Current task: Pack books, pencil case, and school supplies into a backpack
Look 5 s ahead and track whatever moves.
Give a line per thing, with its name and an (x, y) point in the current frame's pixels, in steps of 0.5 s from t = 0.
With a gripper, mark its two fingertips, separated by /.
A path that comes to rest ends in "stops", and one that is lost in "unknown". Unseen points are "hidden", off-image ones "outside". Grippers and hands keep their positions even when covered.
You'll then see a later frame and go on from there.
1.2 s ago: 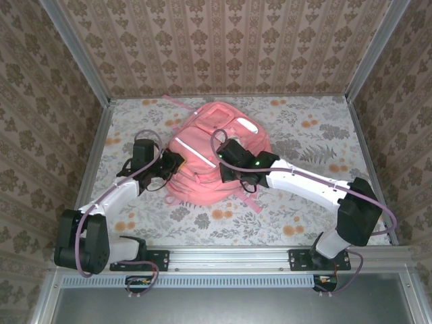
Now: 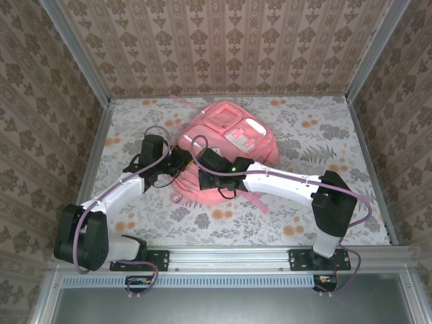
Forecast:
robot's left gripper: (194, 157)/(194, 157) (195, 158)/(196, 158) (190, 158)/(190, 157) (191, 157)/(191, 157) (191, 157)/(191, 157) (191, 158)/(191, 157) (172, 162)/(183, 148) (112, 169)/(134, 155) (119, 164)/(143, 159) (126, 158)/(150, 155) (124, 153)/(148, 149)
robot's right gripper: (205, 174)/(205, 174) (225, 173)/(226, 173) (257, 157)/(257, 157) (223, 176)/(233, 171) (217, 172)/(222, 169) (231, 164)/(231, 163) (246, 156)/(261, 154) (302, 139)/(328, 146) (302, 150)/(327, 154) (294, 147)/(318, 149) (295, 146)/(320, 149)

